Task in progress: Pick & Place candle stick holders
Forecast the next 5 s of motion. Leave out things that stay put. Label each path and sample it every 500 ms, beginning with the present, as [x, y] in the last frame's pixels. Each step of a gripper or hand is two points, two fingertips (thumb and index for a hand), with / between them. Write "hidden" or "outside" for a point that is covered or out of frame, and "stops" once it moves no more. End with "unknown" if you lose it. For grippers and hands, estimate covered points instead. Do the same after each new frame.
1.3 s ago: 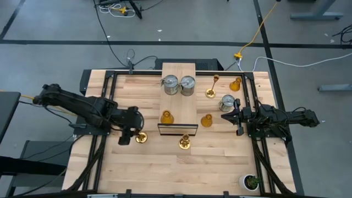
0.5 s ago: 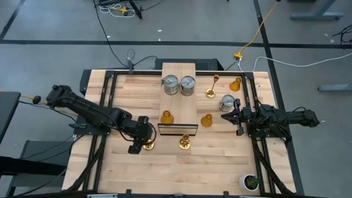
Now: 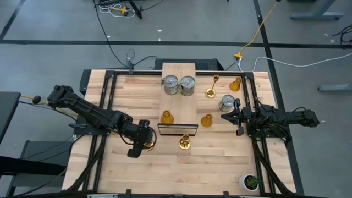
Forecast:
gold candlestick holder: [147, 144] [147, 144] [147, 144] [147, 144] [147, 144] [147, 144] [146, 144] [144, 138] [143, 124] [144, 104] [143, 83]
robot's left gripper: [151, 142]/[149, 148] [149, 139]/[143, 152] [145, 134]/[139, 149] [146, 132]/[143, 146] [150, 134]/[147, 147] [149, 138]/[148, 144] [149, 140]/[148, 144] [147, 135]/[147, 140] [144, 118]/[144, 123] [145, 98]/[146, 102] [141, 76]/[143, 79]

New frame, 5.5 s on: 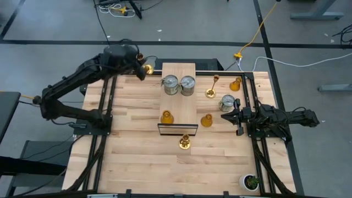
gold candlestick holder: [145, 65] [155, 51] [167, 48] [175, 55] [178, 60] stops
robot's left gripper: [143, 56]/[146, 59] [152, 42]/[155, 44] [167, 37]/[169, 40] [176, 45]/[178, 48] [180, 48]/[182, 51] [183, 53]/[185, 56] stops

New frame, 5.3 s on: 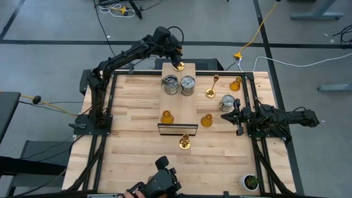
human hand: [166, 192]/[155, 175] [166, 191]/[156, 172] [167, 190]/[157, 169] [167, 191]/[156, 169] [166, 192]/[154, 170] [160, 195]/[149, 177] [154, 197]/[142, 190] outside outside outside outside
robot's left gripper: [181, 52]/[182, 54] [180, 51]/[182, 55] [179, 50]/[184, 57] [179, 50]/[185, 58] [177, 49]/[184, 58] [174, 49]/[180, 59] [171, 49]/[178, 61] [174, 57]/[179, 70] [181, 73]/[184, 88] [187, 100]/[186, 116] [187, 131]/[182, 148]

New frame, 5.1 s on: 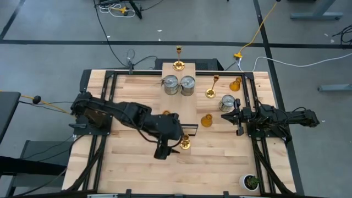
robot's left gripper: [185, 135]/[180, 152] [176, 155]/[171, 173] [174, 160]/[174, 179] [180, 151]/[184, 167] [185, 148]/[191, 163] [184, 148]/[191, 162] [180, 141]/[187, 153] [184, 132]/[192, 143] [185, 134]/[192, 144] [186, 135]/[190, 142] [186, 136]/[190, 141]

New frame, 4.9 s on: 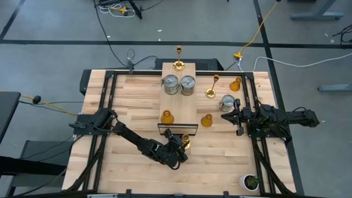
gold candlestick holder: [185, 142] [185, 142] [185, 142] [185, 142] [187, 144] [196, 151] [204, 150] [209, 144] [214, 131] [217, 116] [212, 108]
robot's left gripper: [186, 136]/[190, 141] [187, 138]/[189, 141] [187, 139]/[188, 141] [187, 140]/[188, 141] [189, 142]/[190, 143] [199, 151]/[200, 152] [207, 150]/[208, 151] [211, 142]/[211, 143] [218, 131]/[218, 132] [219, 113]/[220, 115] [216, 108]/[216, 109]

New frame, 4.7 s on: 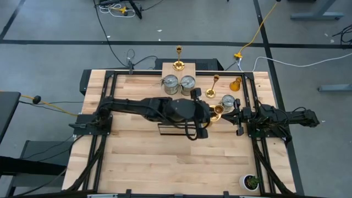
gold candlestick holder: [216, 112] [210, 105] [203, 95] [200, 88] [197, 80] [183, 66] [173, 58] [168, 56] [163, 55] [161, 57] [163, 62]
robot's left gripper: [218, 109]/[218, 110] [214, 104]/[214, 105] [204, 91]/[204, 92] [202, 86]/[202, 87] [203, 80]/[203, 81] [185, 64]/[185, 65] [174, 51]/[175, 52] [167, 46]/[167, 46] [164, 47]/[164, 48] [163, 53]/[163, 54] [164, 59]/[164, 59]

